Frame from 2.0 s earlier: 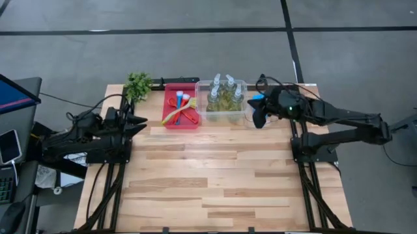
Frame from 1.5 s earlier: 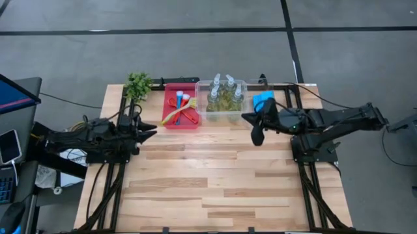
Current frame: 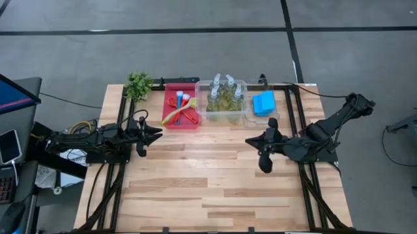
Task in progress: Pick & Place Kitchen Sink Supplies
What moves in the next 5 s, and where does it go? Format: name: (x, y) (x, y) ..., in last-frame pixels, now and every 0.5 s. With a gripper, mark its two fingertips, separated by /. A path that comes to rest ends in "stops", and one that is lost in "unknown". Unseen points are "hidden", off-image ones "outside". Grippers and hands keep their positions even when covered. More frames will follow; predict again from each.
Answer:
clear plastic bin: (260, 106) (260, 106) (260, 106) (260, 106) (260, 106) (260, 106) (260, 106) (260, 106) (265, 106) (269, 106) (270, 106)
blue sponge stack: (264, 103) (264, 103) (264, 103) (264, 103) (264, 103) (264, 103) (264, 103) (264, 104) (270, 108) (273, 111) (273, 110)
right gripper: (245, 141)/(245, 140) (243, 152)/(242, 151) (256, 155)/(254, 154) (271, 137)/(270, 136) (255, 125)/(255, 124) (261, 131)/(261, 129) (260, 124)/(260, 123) (257, 121)/(258, 120) (255, 134)/(256, 133) (256, 145)/(256, 144) (260, 141)/(260, 139)

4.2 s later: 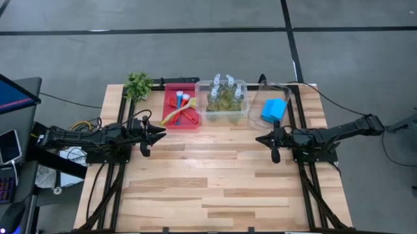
right gripper: (255, 139)/(255, 138) (256, 149)/(257, 148) (262, 136)/(263, 135) (266, 126)/(267, 125) (266, 122)/(267, 120) (264, 129)/(264, 128) (261, 135)/(262, 134) (259, 145)/(259, 144) (260, 150)/(260, 148) (264, 149)/(264, 148) (266, 149)/(266, 148)

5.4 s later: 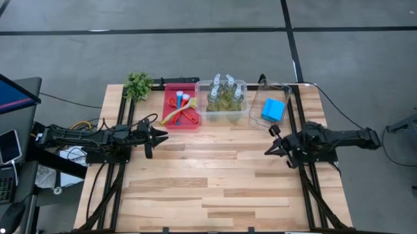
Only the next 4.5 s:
right gripper: (265, 155)/(264, 153) (263, 152)/(262, 151) (261, 150)/(261, 149) stops

